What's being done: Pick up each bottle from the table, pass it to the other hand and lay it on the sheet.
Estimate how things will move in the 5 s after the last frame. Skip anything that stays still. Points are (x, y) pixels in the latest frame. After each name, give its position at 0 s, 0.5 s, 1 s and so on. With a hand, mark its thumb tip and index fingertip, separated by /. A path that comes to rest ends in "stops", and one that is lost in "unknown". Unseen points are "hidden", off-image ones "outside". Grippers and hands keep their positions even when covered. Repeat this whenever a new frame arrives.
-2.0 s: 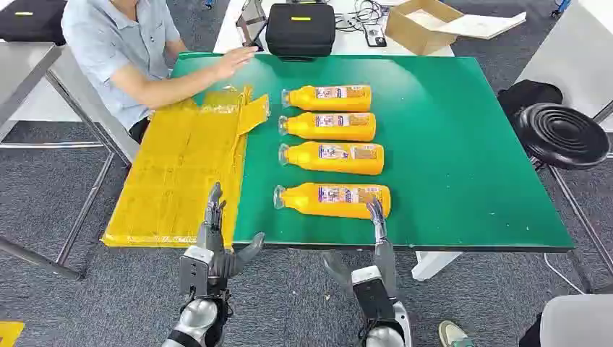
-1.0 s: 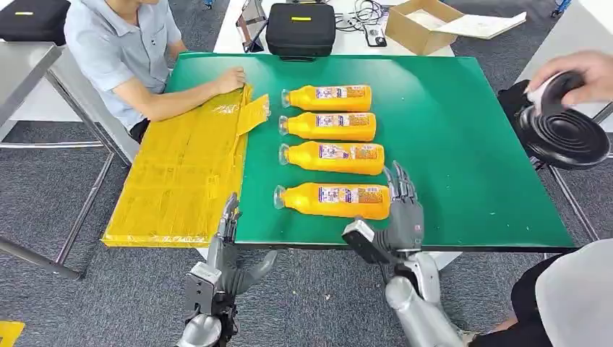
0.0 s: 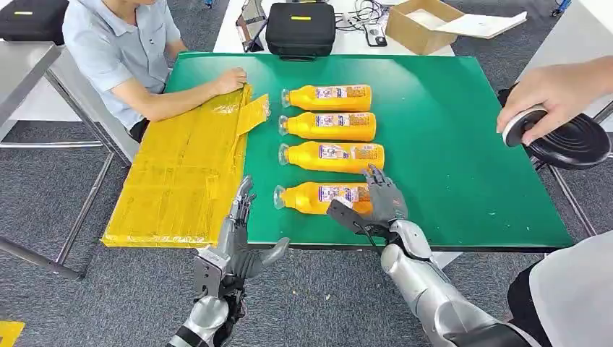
orange detergent bottle: (333, 200) (332, 198) (337, 198) (317, 190) (304, 191) (258, 221) (241, 237) (239, 236) (234, 226) (221, 207) (209, 178)
black and white handheld controller: (528, 126) (521, 135) (580, 83) hidden hidden hidden hidden hidden hidden hidden hidden
left robot hand: (287, 240)/(249, 176) (288, 235)/(252, 171) (289, 234)/(253, 171) (262, 228)/(225, 177) (253, 241)/(226, 193) (263, 254)/(235, 200) (263, 256)/(245, 188) (264, 253)/(251, 196) (257, 236)/(244, 198) (245, 213)/(226, 188) (233, 189)/(207, 165)
right robot hand: (345, 210)/(363, 171) (345, 211)/(355, 180) (349, 212)/(360, 184) (336, 219)/(346, 183) (318, 232)/(335, 188) (285, 257)/(289, 211) (272, 267)/(265, 222) (268, 269)/(258, 220) (263, 277)/(253, 210) (249, 291)/(235, 220) (230, 307)/(210, 241)
human hand on the right: (525, 142)/(498, 130) (517, 151)/(496, 135) (592, 84)/(553, 98) (609, 79)/(601, 71) outside outside outside outside outside outside outside

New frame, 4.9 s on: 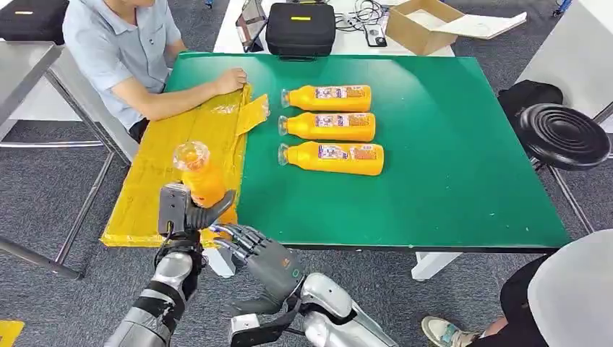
orange detergent bottle: (205, 186) (226, 147) (216, 151) (202, 171) (192, 187) (197, 192) (202, 196) (204, 198) (205, 198) (205, 198) (203, 177)
orange detergent bottle: (332, 158) (332, 158) (332, 158) (332, 158) (332, 158) (332, 158) (332, 158) (335, 166) (338, 180) (342, 194) (343, 198)
black and white handheld controller: hidden (578, 159) (468, 174) (469, 187) (480, 191) (531, 161) (583, 132) hidden hidden hidden hidden
left robot hand: (233, 193)/(206, 174) (233, 173)/(213, 126) (239, 168)/(226, 127) (228, 183)/(213, 147) (221, 192)/(205, 160) (234, 180)/(214, 142) (248, 167)/(223, 124) (231, 155)/(201, 116) (195, 143)/(159, 114) (159, 131)/(116, 112) (159, 142)/(115, 121)
right robot hand: (233, 306)/(213, 239) (220, 312)/(199, 248) (213, 323)/(180, 258) (198, 336)/(164, 270) (188, 345)/(153, 279) (196, 342)/(164, 275) (204, 340)/(174, 272) (206, 339)/(180, 267) (205, 339)/(183, 261) (203, 340)/(186, 256) (234, 314)/(228, 233)
human hand on the left: (239, 71)/(245, 76) (239, 71)/(246, 76) (238, 71)/(244, 76) (238, 71)/(245, 76) (237, 70)/(245, 74) (236, 65)/(246, 68) (235, 60)/(246, 62) (243, 83)/(252, 86) (257, 123)/(261, 129) (270, 164)/(270, 172) (261, 165)/(260, 176)
human hand on the right: outside (559, 105)/(521, 127) (454, 132)/(419, 147) (457, 149)/(421, 163) (470, 157)/(433, 172) (524, 129)/(486, 152) (578, 101)/(539, 131) outside outside outside outside

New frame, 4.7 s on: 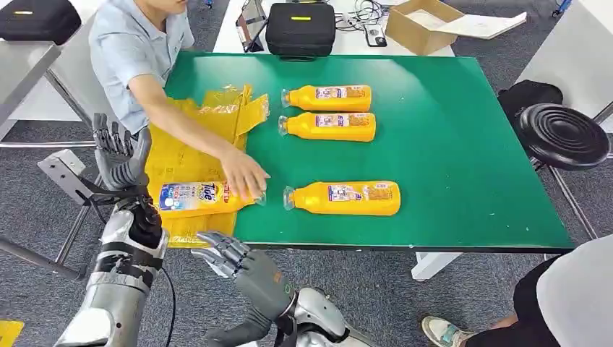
orange detergent bottle: (205, 197) (202, 163) (199, 128) (195, 93) stops
orange detergent bottle: (343, 198) (343, 198) (343, 198) (343, 198) (343, 198) (343, 198) (343, 198) (341, 198) (339, 192) (327, 189) (298, 198)
black and white handheld controller: hidden hidden hidden (547, 101) (537, 96) (524, 97) (502, 120) (493, 138) (517, 110) (546, 81) hidden
left robot hand: (147, 127)/(101, 114) (167, 151)/(124, 125) (187, 175)/(148, 136) (208, 198)/(171, 148) (215, 196)/(179, 144) (221, 194)/(185, 142) (222, 193)/(187, 142) (226, 191)/(192, 139) (221, 186)/(184, 143) (213, 193)/(171, 160) (234, 214)/(197, 178)
right robot hand: (206, 339)/(192, 250) (253, 298)/(252, 221) (300, 256)/(312, 192) (347, 215)/(372, 163) (345, 215)/(369, 171) (344, 215)/(368, 177) (347, 213)/(374, 176) (347, 212)/(370, 180) (352, 211)/(371, 182) (346, 218)/(362, 186) (320, 231)/(334, 194)
human hand on the left: (269, 176)/(266, 190) (255, 157)/(256, 167) (242, 138)/(246, 145) (228, 119)/(236, 123) stops
human hand on the right: outside outside outside (554, 112)/(513, 101) (537, 107)/(506, 94) (518, 108)/(497, 94) (496, 132)/(481, 122) (487, 149)/(474, 138) (513, 111)/(496, 110) (543, 71)/(522, 77) outside

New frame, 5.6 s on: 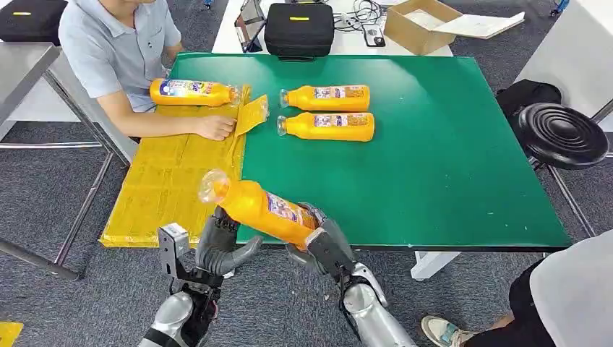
orange detergent bottle: (262, 210) (250, 204) (237, 198) (224, 193) (188, 168) (177, 173) (180, 184) (187, 187) (194, 189) (199, 191) (199, 191)
orange detergent bottle: (329, 127) (329, 127) (329, 127) (329, 127) (329, 127) (329, 127) (329, 127) (329, 127) (329, 127) (332, 138) (349, 193)
black and white handheld controller: hidden hidden hidden hidden hidden (523, 193) (519, 188) (547, 144) (576, 101) (590, 69) (549, 81)
left robot hand: (260, 239)/(228, 199) (255, 227)/(230, 190) (250, 216)/(231, 181) (245, 204)/(233, 172) (212, 182)/(185, 157) (196, 184)/(177, 152) (201, 191)/(181, 158) (207, 185)/(174, 140) (213, 179)/(167, 122) (217, 174)/(158, 106) (210, 169)/(146, 102)
right robot hand: (288, 247)/(301, 204) (278, 254)/(291, 204) (267, 260)/(282, 204) (257, 266)/(272, 203) (301, 243)/(315, 178) (370, 223)/(380, 174) (390, 214)/(404, 174) (379, 215)/(400, 176) (367, 215)/(395, 178) (357, 216)/(391, 178) (356, 217)/(386, 172)
human hand on the left: (228, 118)/(237, 122) (228, 117)/(236, 121) (227, 117)/(236, 120) (227, 116)/(236, 120) (228, 116)/(236, 120) (226, 117)/(235, 121) (231, 116)/(240, 121) (253, 114)/(261, 125) (275, 111)/(281, 128) (295, 121)/(300, 141) (307, 180)/(311, 196)
human hand on the right: outside outside outside outside outside (515, 163)/(477, 174) (514, 162)/(475, 172) (548, 130)/(511, 132) (582, 98)/(548, 91) (599, 75)/(568, 62) (547, 93)/(523, 78)

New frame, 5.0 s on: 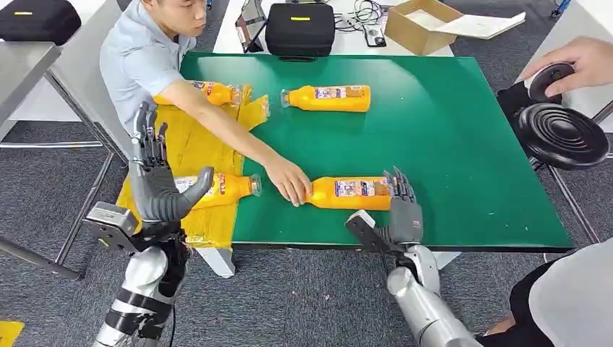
orange detergent bottle: (199, 191) (194, 158) (188, 125) (187, 116) stops
orange detergent bottle: (349, 193) (349, 194) (350, 194) (346, 191) (341, 187) (362, 162) (316, 182) (268, 210) (245, 219) (240, 217) (215, 206)
black and white handheld controller: (549, 81) (518, 99) (488, 116) (511, 100) (548, 76) hidden hidden hidden hidden hidden hidden
left robot hand: (210, 169)/(146, 102) (232, 168)/(175, 102) (254, 168)/(205, 102) (251, 167)/(199, 104) (240, 166)/(185, 106) (250, 197)/(216, 142) (274, 236)/(248, 175) (277, 238)/(253, 175) (270, 233)/(245, 170) (260, 227)/(246, 186) (238, 212)/(216, 185)
right robot hand: (356, 217)/(386, 172) (360, 214)/(387, 173) (364, 211)/(389, 175) (365, 215)/(385, 179) (366, 220)/(379, 183) (370, 208)/(391, 172) (337, 223)/(354, 179) (297, 249)/(308, 199) (275, 259)/(284, 208) (266, 271)/(275, 207) (321, 265)/(342, 194)
human hand on the left: (307, 180)/(311, 196) (262, 148)/(261, 165) (216, 115)/(211, 135) (201, 127)/(201, 141) (194, 150)/(200, 157) (199, 147)/(208, 152) (202, 146)/(212, 152) (201, 144)/(212, 150) (202, 142)/(212, 146) (204, 138)/(206, 146) (169, 138)/(171, 148)
human hand on the right: (547, 93)/(523, 78) (516, 111)/(496, 98) (485, 130)/(468, 118) (514, 104)/(491, 98) (558, 67)/(527, 69) (605, 117)/(592, 106) outside outside outside outside outside

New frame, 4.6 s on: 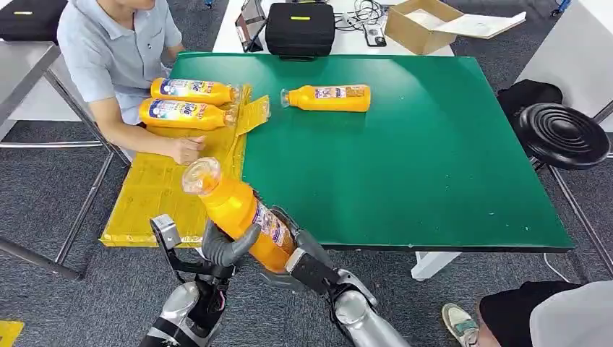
orange detergent bottle: (239, 217) (209, 203) (185, 192) (191, 195) (196, 198) (198, 199) (198, 199) (198, 199) (198, 199) (196, 185) (192, 161)
orange detergent bottle: (328, 98) (328, 98) (328, 98) (328, 98) (328, 98) (331, 103) (335, 110) (338, 159) (339, 190) stops
black and white handheld controller: hidden hidden hidden hidden (484, 162) hidden hidden hidden (585, 86) (562, 95) (524, 109)
left robot hand: (258, 226)/(247, 190) (233, 209)/(208, 184) (213, 196)/(180, 179) (217, 202)/(194, 177) (221, 208)/(208, 175) (229, 211)/(217, 170) (238, 213)/(226, 164) (218, 205)/(180, 150) (217, 209)/(162, 144) (237, 213)/(186, 143) (255, 210)/(210, 138)
right robot hand: (263, 274)/(273, 207) (335, 262)/(359, 191) (392, 253)/(425, 179) (386, 252)/(416, 181) (380, 251)/(407, 183) (380, 251)/(404, 185) (380, 251)/(404, 187) (361, 241)/(399, 188) (347, 228)/(382, 175) (348, 219)/(374, 166) (352, 213)/(377, 168)
human hand on the left: (204, 137)/(205, 146) (160, 139)/(162, 148) (127, 141)/(129, 152) (136, 147)/(132, 158) (144, 152)/(135, 165) (206, 137)/(196, 151) (281, 117)/(272, 132) (304, 150)/(299, 165) (275, 167)/(268, 187) (243, 151)/(234, 174) (218, 136)/(210, 157)
human hand on the right: outside outside outside outside (476, 130)/(442, 140) outside outside outside (589, 100)/(554, 80) (564, 109)/(533, 90) (524, 123)/(499, 107)

